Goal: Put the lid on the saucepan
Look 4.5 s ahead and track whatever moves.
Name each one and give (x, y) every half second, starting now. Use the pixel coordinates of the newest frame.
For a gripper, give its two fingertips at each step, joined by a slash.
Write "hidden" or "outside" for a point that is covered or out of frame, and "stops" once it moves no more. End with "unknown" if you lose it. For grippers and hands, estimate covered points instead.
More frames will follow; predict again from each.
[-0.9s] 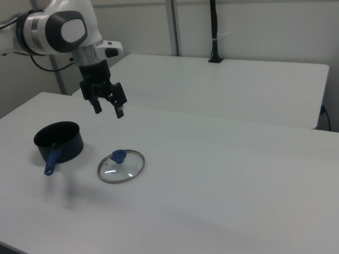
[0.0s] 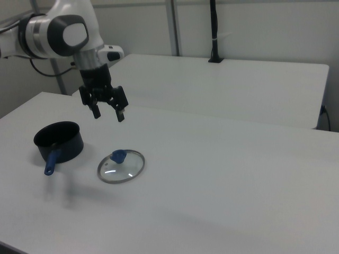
glass lid with blue knob: (121, 166) (121, 166) (121, 166) (117, 160) (109, 145) (101, 131) (82, 130) (62, 131) (55, 132) (55, 133)
gripper: (121, 121)/(100, 118) (129, 145)/(106, 144) (130, 155)/(108, 154) (129, 160)/(111, 160) (128, 156)/(114, 156) (110, 128)/(96, 128) (70, 115)/(57, 115) (59, 122)/(46, 122) (59, 127)/(45, 127) (67, 113)/(47, 112)

